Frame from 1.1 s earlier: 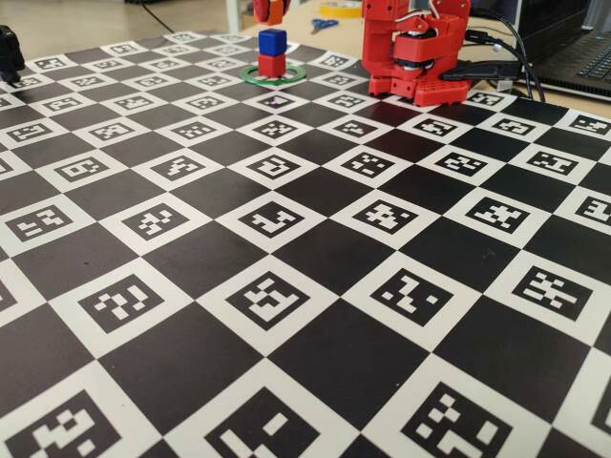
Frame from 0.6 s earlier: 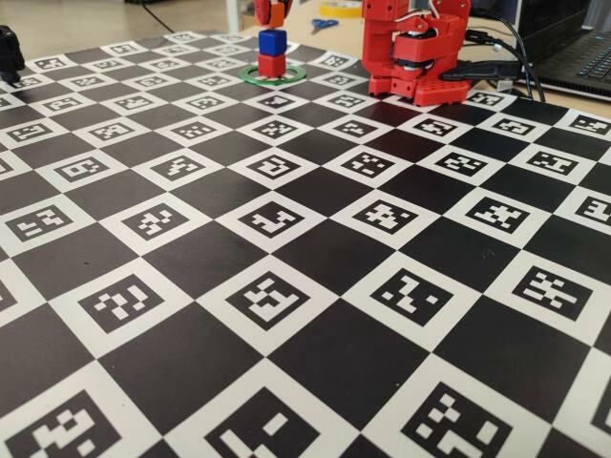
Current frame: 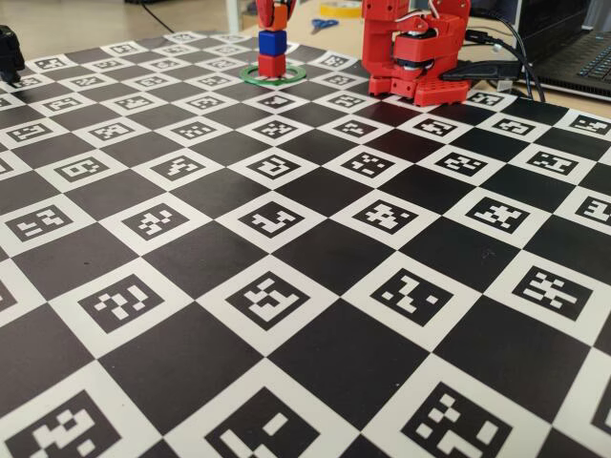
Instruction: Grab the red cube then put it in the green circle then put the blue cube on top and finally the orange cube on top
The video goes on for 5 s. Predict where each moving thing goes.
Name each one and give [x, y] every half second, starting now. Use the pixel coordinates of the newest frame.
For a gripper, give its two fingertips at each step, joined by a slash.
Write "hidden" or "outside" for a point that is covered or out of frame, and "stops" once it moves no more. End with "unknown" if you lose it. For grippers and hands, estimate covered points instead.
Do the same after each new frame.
red robot gripper: [266, 27]/[284, 22] [263, 27]/[285, 24] outside outside outside [323, 11]/[321, 10] [327, 35]/[324, 34] [333, 65]/[328, 65] [331, 84]/[327, 84] [333, 108]/[328, 109] [334, 114]/[329, 114]

